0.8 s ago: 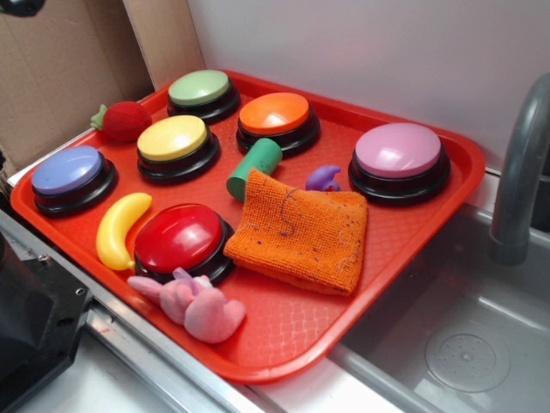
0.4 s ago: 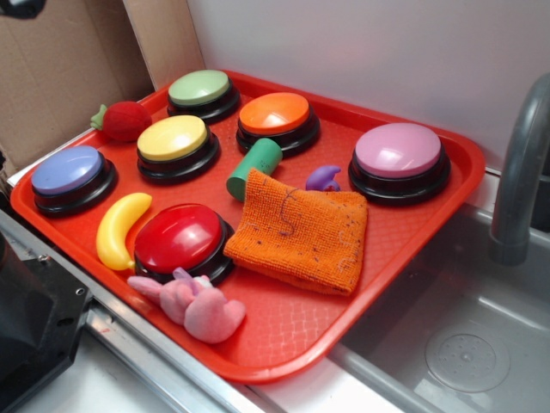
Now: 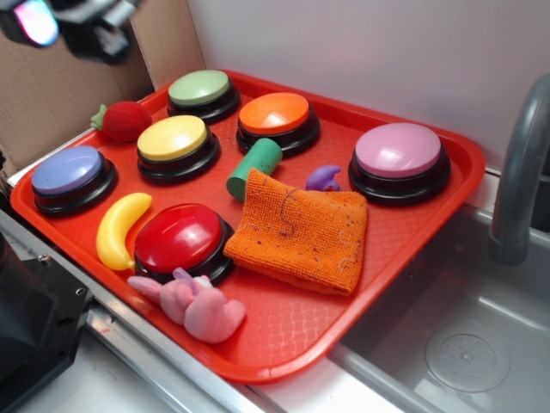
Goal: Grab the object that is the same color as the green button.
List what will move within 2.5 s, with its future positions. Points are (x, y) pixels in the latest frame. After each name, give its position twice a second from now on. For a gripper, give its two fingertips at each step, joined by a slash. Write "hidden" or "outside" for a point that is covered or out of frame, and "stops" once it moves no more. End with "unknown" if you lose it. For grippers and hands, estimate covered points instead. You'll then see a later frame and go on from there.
green cylinder block: (254, 169) (254, 169) (254, 169) (254, 169) (256, 169) (239, 162)
robot's right gripper: (55, 47)/(110, 59) (158, 111)/(224, 117) (208, 158)/(272, 161) (224, 188)/(285, 192) (237, 188)/(286, 191) (228, 156)/(270, 164)

